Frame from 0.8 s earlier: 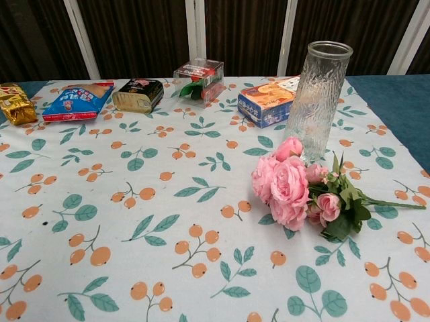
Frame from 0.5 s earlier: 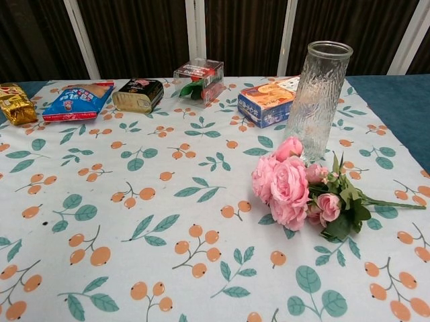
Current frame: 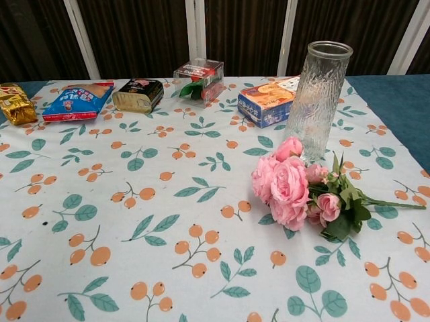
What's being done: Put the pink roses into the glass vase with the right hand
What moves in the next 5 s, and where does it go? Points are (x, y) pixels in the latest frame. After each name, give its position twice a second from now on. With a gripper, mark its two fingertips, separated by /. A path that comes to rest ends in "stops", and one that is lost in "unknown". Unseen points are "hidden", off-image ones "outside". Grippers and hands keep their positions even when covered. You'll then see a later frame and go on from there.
pink rose bouquet: (318, 191) (318, 191) (318, 191) (318, 191) (312, 195) (349, 82) (367, 41) (377, 10) (350, 13) (338, 14) (339, 14)
right gripper: outside (376, 148)/(425, 239) (326, 152)/(357, 229) (296, 146)/(316, 219) (290, 160)/(300, 207) (329, 62)/(328, 103) outside outside outside outside outside

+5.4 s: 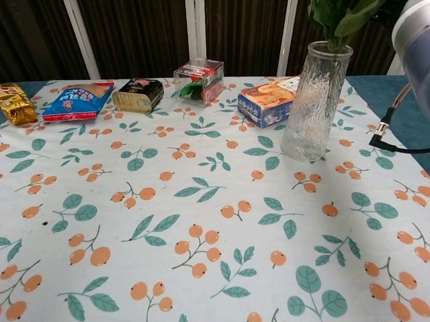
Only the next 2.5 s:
pink rose bouquet: (341, 13) (337, 26) (333, 27) (335, 28) (352, 30) (368, 31)
right gripper: outside (336, 0)/(327, 0) (333, 0)/(317, 2) (346, 3)/(321, 19) (391, 35)/(371, 66) (429, 77)/(423, 101)

